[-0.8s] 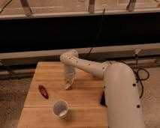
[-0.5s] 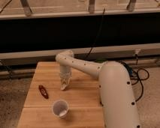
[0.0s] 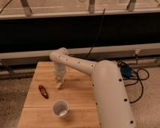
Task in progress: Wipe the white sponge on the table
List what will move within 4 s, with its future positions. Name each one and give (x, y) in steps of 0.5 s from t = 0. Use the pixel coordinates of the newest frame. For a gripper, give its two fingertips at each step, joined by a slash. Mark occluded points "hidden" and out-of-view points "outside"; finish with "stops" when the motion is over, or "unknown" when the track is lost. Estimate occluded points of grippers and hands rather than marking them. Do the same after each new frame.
white sponge: (59, 86) (57, 82) (61, 81) (65, 79) (69, 79) (70, 82) (68, 84) (65, 84) (63, 83)
robot's right gripper: (60, 84)/(59, 84) (59, 81)/(57, 81) (61, 78)/(60, 77) (66, 77)/(65, 76) (71, 78)/(70, 78) (72, 82)/(71, 82) (71, 84)/(69, 83) (66, 83)/(65, 83) (65, 82)/(63, 81)

